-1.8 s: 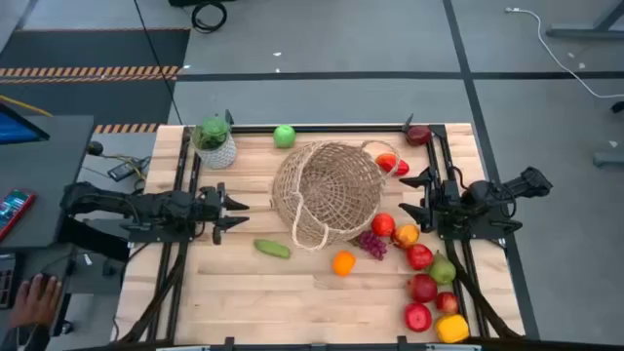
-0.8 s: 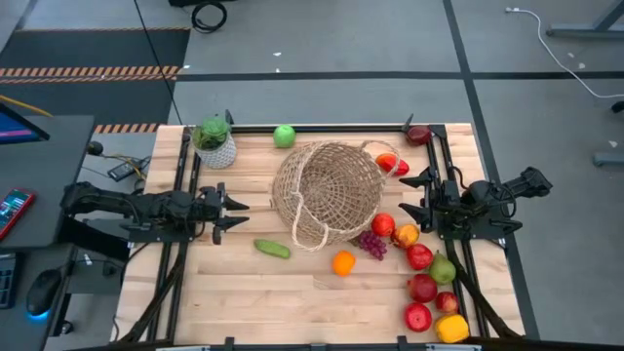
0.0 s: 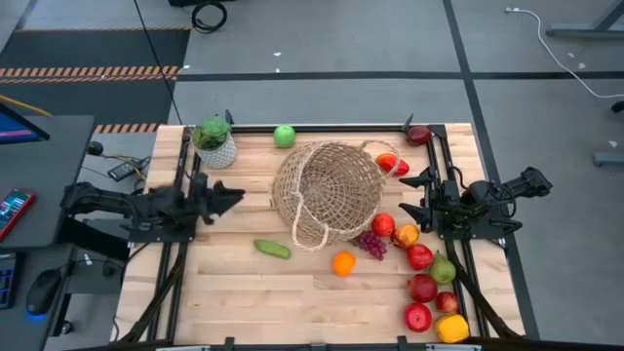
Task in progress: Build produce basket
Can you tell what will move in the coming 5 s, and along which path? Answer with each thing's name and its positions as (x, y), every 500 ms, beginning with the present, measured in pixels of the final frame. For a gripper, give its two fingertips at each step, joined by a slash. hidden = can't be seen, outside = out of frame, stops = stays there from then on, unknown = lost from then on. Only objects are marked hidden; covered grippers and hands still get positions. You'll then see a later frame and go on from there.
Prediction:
green cucumber: (272, 249) (272, 249) (272, 249) (272, 249) (272, 249) (272, 249) (252, 232) (242, 169) (216, 127) (223, 125) (231, 120)
robot's left gripper: (246, 192)/(244, 197) (251, 201)/(251, 210) (260, 226)/(261, 243) (271, 234)/(267, 253) (268, 241)/(263, 259) (261, 246)/(260, 254) (238, 237)/(238, 247) (245, 171)/(248, 183) (222, 125)/(223, 139) (229, 121)/(235, 138) (236, 102)/(237, 108)

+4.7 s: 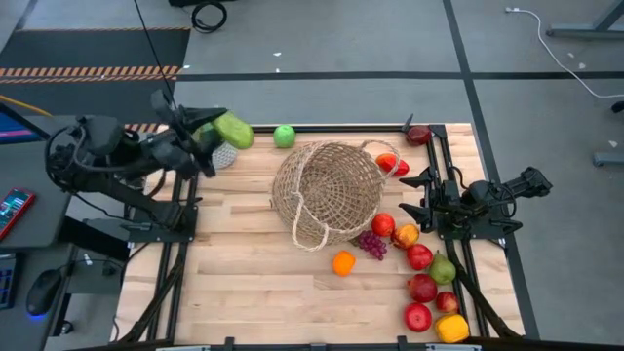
green cucumber: (230, 128) (231, 114) (233, 101) (241, 103) (247, 116) (242, 123) (262, 132) (315, 154) (367, 175) (370, 192) (352, 189)
robot's left gripper: (228, 109)/(235, 122) (239, 101)/(240, 106) (233, 91)/(242, 105) (242, 108)/(250, 119) (261, 131)/(260, 140) (252, 137)/(243, 145) (252, 137)/(243, 145) (311, 152)/(309, 158) (360, 188)/(361, 191) (357, 204)/(362, 208) (337, 189)/(343, 197)

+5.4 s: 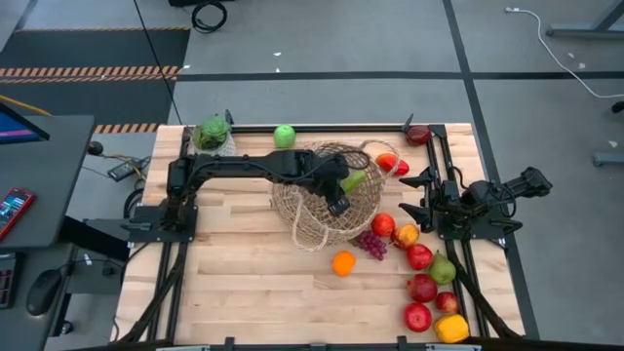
green cucumber: (348, 184) (350, 187) (350, 189) (346, 192) stops
robot's left gripper: (337, 187)/(342, 195) (339, 184)/(344, 194) (340, 190)/(342, 200) (339, 183)/(340, 194) (341, 183)/(340, 194) (342, 184)/(339, 203) (341, 168)/(343, 189) (329, 144)/(335, 164) (297, 104)/(305, 118) (283, 120)/(290, 130) (283, 112)/(295, 122)

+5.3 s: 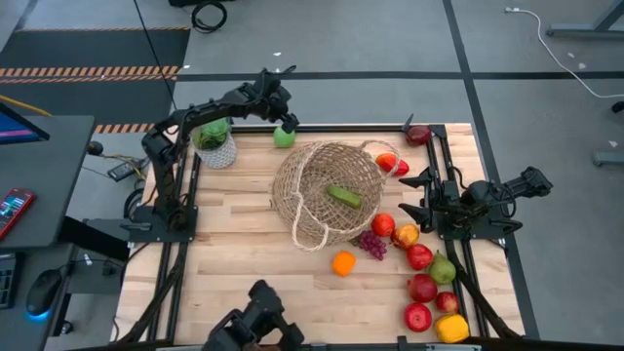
green apple: (284, 136) (284, 137) (282, 139) (277, 144) (270, 146) (266, 146) (271, 137) (273, 109) (252, 86) (227, 97) (216, 76)
robot's left gripper: (287, 114)/(299, 124) (284, 122)/(295, 135) (280, 130)/(291, 143) (278, 135)/(288, 146) (265, 141)/(277, 151) (264, 137)/(278, 144) (269, 126)/(281, 129) (277, 100)/(278, 98) (254, 70)/(246, 74) (234, 77)/(212, 96) (229, 55)/(204, 77)

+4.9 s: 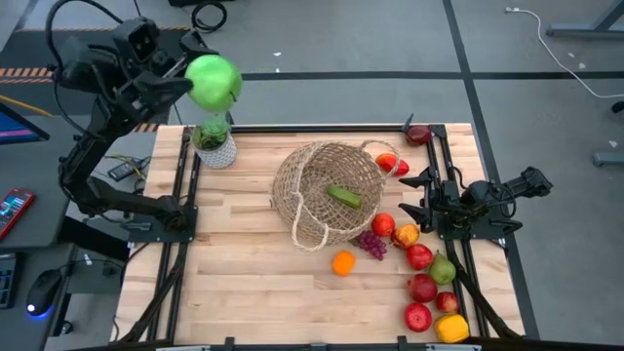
green apple: (214, 83) (227, 50) (211, 39) (199, 31) (217, 38) (273, 41) (334, 72) (353, 127) (371, 153) hidden hidden
robot's left gripper: (222, 55)/(196, 80) (228, 23)/(207, 46) outside/(170, 33) outside/(171, 37) (202, 11)/(195, 48) (257, 15)/(261, 45) (323, 49)/(337, 79) (352, 108)/(356, 145) (380, 148)/(370, 171) (374, 158)/(361, 176) (363, 169)/(351, 190)

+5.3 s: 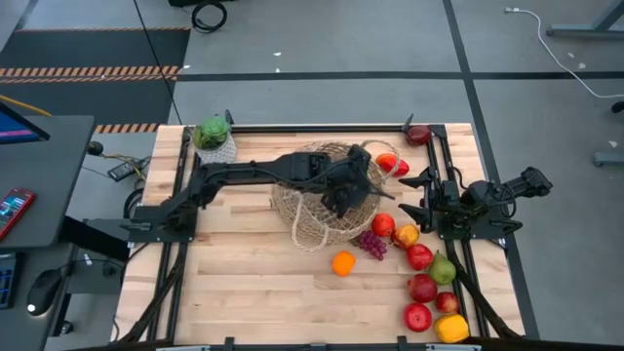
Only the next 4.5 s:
green apple: hidden hidden hidden hidden (325, 198) (319, 200) (313, 204) (308, 206) stops
robot's left gripper: (365, 167)/(354, 187) (361, 167)/(350, 186) (355, 176)/(343, 195) (348, 185)/(337, 203) (342, 186)/(335, 207) (330, 184)/(326, 209) (326, 165)/(327, 192) (320, 144)/(324, 173) (281, 104)/(297, 131) (242, 101)/(258, 124)

